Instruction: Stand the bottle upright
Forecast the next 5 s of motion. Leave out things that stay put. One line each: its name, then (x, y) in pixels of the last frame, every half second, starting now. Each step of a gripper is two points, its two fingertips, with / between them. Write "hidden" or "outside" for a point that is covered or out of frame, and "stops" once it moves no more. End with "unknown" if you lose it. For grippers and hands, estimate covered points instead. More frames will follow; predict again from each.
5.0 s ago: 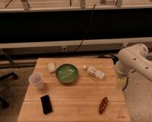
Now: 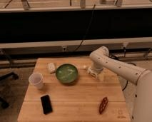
robot's right gripper: (100, 82)/(92, 71) (100, 81)/(91, 70) (100, 80)/(90, 70) (100, 79)/(90, 70) (100, 78)/(89, 69) (100, 78)/(89, 69) (101, 78)/(89, 70) (101, 77)/(89, 70) (100, 76)/(89, 68) (98, 75)/(87, 66) (95, 76)/(88, 66)

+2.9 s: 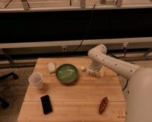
robot's right gripper: (101, 78)/(89, 70) (101, 77)/(89, 70) (101, 76)/(89, 69) (98, 75)/(88, 67) (95, 76)/(88, 66) (93, 76)/(88, 66) (92, 77)/(88, 66) (92, 78)/(89, 66) (91, 77)/(87, 67) (91, 78)/(87, 68) (90, 74)/(88, 71)

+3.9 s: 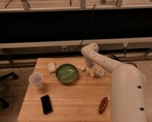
small clear bottle with white cap and label: (94, 72) (94, 72) (94, 71) (94, 70) (92, 67) (92, 65) (91, 63) (91, 63) (92, 64) (93, 64) (93, 65)
robot's right gripper: (91, 77)/(88, 66) (91, 78)/(87, 67) (90, 75)/(88, 70) (89, 71)/(89, 71) (88, 68)/(88, 68) (87, 67)/(87, 66) (87, 64)/(86, 63) (86, 63)/(86, 62) (86, 61)/(86, 60) (88, 60)/(88, 59) (89, 59)/(89, 58)

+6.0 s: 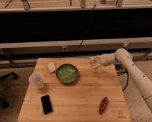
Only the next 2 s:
small clear bottle with white cap and label: (95, 66) (96, 63) (97, 61) (96, 64) (95, 65)
robot's right gripper: (92, 64)/(92, 63) (94, 64)/(94, 63) (96, 60)/(96, 59) (95, 62)/(96, 61) (94, 63)/(94, 62)

